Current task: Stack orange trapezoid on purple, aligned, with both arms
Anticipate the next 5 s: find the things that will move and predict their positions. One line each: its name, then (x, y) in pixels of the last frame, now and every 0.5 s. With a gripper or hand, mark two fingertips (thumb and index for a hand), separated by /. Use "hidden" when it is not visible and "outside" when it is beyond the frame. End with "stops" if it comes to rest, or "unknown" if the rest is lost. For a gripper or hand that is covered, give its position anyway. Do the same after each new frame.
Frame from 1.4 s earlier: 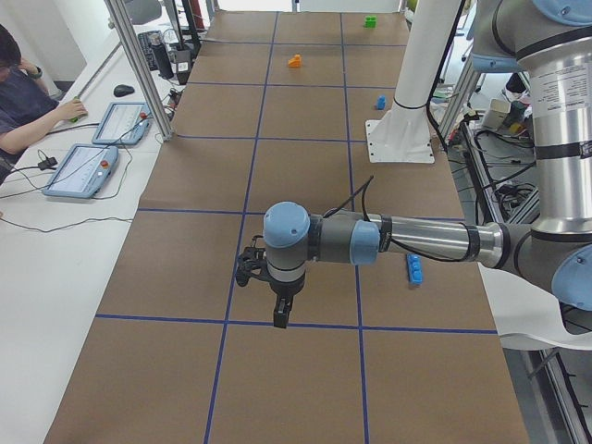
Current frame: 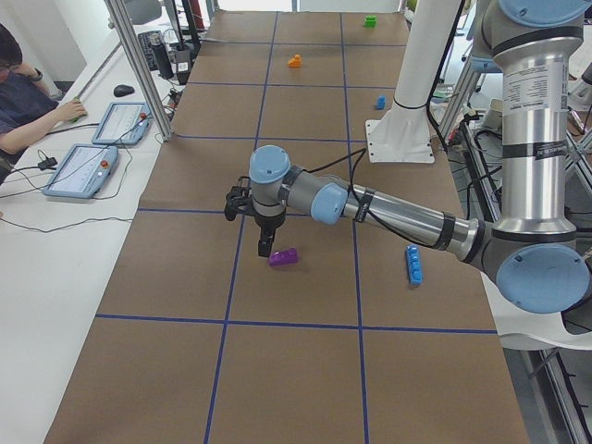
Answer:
purple trapezoid block: (283, 257) (283, 257) (283, 257) (283, 253) (281, 236) (279, 212) (275, 177) (271, 141) (271, 129) (273, 132) (274, 134)
hand on the left: (17, 69)/(15, 65) (32, 78)/(33, 75) (46, 87)/(51, 84) (57, 94)/(64, 92) (56, 96)/(64, 96) stops
hand on the right: (80, 101)/(88, 113) (80, 101)/(88, 113) (80, 101)/(89, 113) (77, 100)/(86, 112) (68, 98)/(76, 109) (62, 97)/(69, 106) stops
robot's left gripper: (267, 252)/(274, 225) (281, 250)/(280, 226) (287, 265)/(285, 242) (292, 269)/(290, 250) (295, 256)/(294, 247) (283, 213)/(284, 205) (279, 154)/(281, 148) (278, 132)/(281, 127) (278, 138)/(281, 134) (278, 139)/(283, 132) (263, 134)/(270, 121)

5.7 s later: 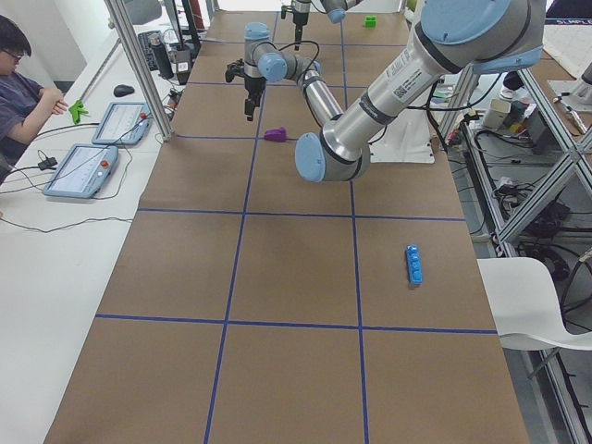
robot's left gripper: (251, 121)/(258, 108) (251, 121)/(259, 108) (251, 122)/(259, 109) (252, 124)/(259, 111) (248, 135)/(256, 122) (239, 163)/(250, 150) (236, 197)/(249, 181) (242, 211)/(255, 195) stops
robot's right gripper: (297, 52)/(297, 44) (299, 65)/(299, 56) (299, 68)/(299, 60) (298, 67)/(298, 64) (286, 67)/(286, 64) (271, 72)/(272, 69) (275, 96)/(277, 92) (281, 118)/(283, 113) (280, 123)/(282, 118) (278, 127)/(280, 122) (280, 129)/(282, 124)

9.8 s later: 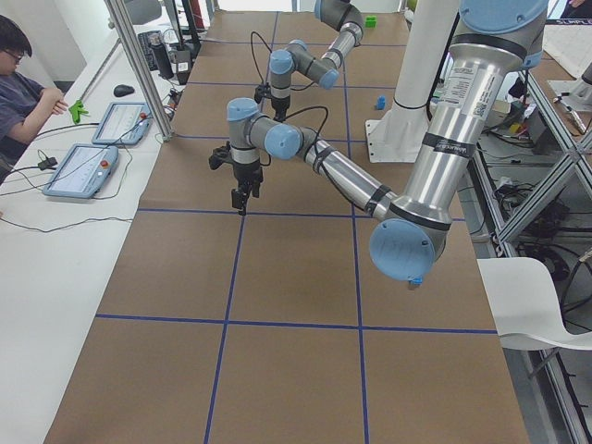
robot's left gripper: (243, 214)/(256, 198) (241, 212)/(255, 195) (234, 233)/(251, 213) (240, 264)/(253, 236) (258, 294)/(268, 263) (261, 299)/(270, 268) (265, 318)/(276, 287) (271, 330)/(281, 298) (272, 333)/(283, 301) stops
robot's right gripper: (279, 135)/(283, 122) (266, 114)/(271, 103) (259, 68)/(261, 58) (266, 31)/(267, 22) (276, 14)/(279, 5) (286, 6)/outside (290, 5)/outside stops

